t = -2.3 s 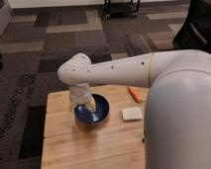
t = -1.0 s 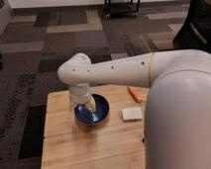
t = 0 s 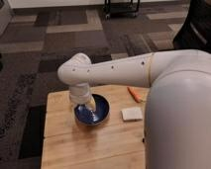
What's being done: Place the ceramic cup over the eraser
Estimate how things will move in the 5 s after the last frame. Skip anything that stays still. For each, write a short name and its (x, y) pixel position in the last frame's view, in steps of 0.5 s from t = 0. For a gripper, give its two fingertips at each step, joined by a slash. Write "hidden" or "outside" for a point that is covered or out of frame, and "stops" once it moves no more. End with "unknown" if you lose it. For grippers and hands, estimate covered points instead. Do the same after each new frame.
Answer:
robot's right gripper: (75, 110)/(95, 108) (75, 111)/(95, 109) (75, 111)/(95, 109) (90, 107)/(111, 106) (105, 104)/(127, 105) (106, 104)/(127, 105) (106, 104)/(127, 105) (115, 98)/(136, 101) (144, 101)/(168, 104) (159, 104)/(184, 107) (161, 105)/(186, 109)

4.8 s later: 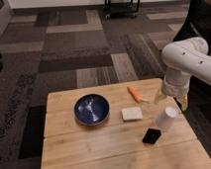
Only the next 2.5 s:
robot's right gripper: (158, 103)/(183, 107) (164, 108)/(189, 113) (162, 106)/(185, 110) (156, 107)/(178, 108) (157, 109)/(179, 111) (159, 112)/(181, 115)

